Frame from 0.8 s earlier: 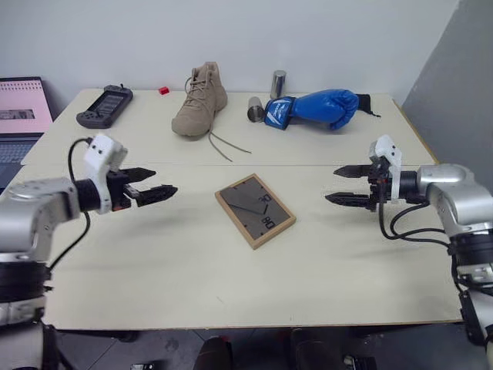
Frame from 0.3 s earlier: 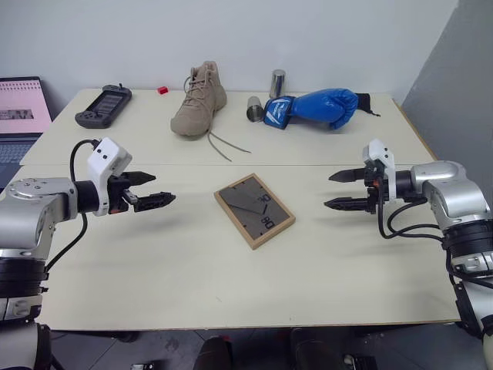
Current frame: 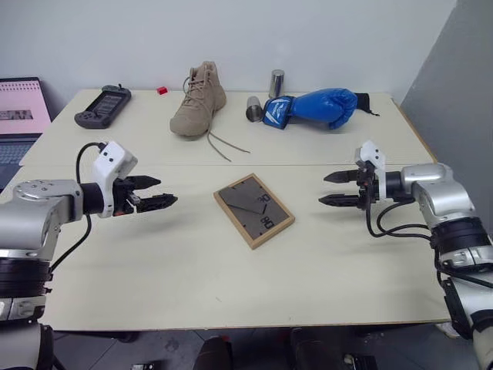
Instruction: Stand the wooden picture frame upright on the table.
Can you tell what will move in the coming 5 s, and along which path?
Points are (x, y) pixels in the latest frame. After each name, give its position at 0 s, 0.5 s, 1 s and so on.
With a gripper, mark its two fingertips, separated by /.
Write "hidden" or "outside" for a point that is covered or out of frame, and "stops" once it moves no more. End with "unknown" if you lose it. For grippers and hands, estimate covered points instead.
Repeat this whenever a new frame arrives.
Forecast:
wooden picture frame: (255, 210) (255, 210) (258, 209) (257, 209) (257, 209) (257, 209) (253, 208) (250, 207) (248, 207) (249, 203) (251, 192)
left gripper: (162, 181)/(178, 198) (202, 203)/(204, 206) (230, 197)/(231, 198) (227, 202)/(229, 202) (225, 207)/(228, 206) (223, 212)/(227, 210) (232, 215)/(238, 214) (241, 218)/(249, 218) (244, 221)/(252, 221) (245, 217)/(252, 215) (243, 204)/(248, 202)
right gripper: (323, 179)/(318, 200) (307, 196)/(306, 197) (290, 224)/(288, 225) (291, 218)/(289, 220) (292, 213)/(291, 214) (294, 209)/(293, 210) (285, 209)/(283, 211) (276, 210)/(274, 211) (274, 209)/(272, 210) (272, 211)/(271, 213) (284, 210)/(283, 212)

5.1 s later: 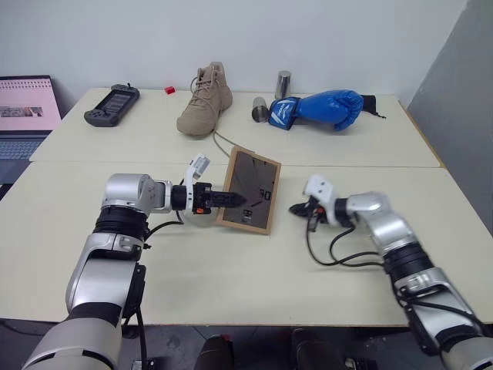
wooden picture frame: (250, 190) (253, 168) (252, 170) (246, 175) (248, 191) (255, 197) (261, 195) (260, 191) (268, 160) (257, 170) (255, 176)
left gripper: (242, 202)/(246, 200) (245, 184)/(250, 182) (246, 187)/(250, 185) (240, 190)/(245, 187) (240, 202)/(244, 200) (246, 206)/(250, 204) (250, 205)/(255, 202) (245, 202)/(251, 198) (213, 193)/(218, 190) (203, 187)/(220, 200) (199, 187)/(221, 204)
right gripper: (290, 208)/(289, 210) (271, 158)/(266, 177) (257, 149)/(240, 177) (264, 162)/(257, 192) (301, 163)/(295, 198) (276, 164)/(276, 199) (269, 168)/(271, 191) (270, 174)/(272, 189) (276, 166)/(273, 180) (264, 185)/(257, 194) (262, 193)/(255, 201)

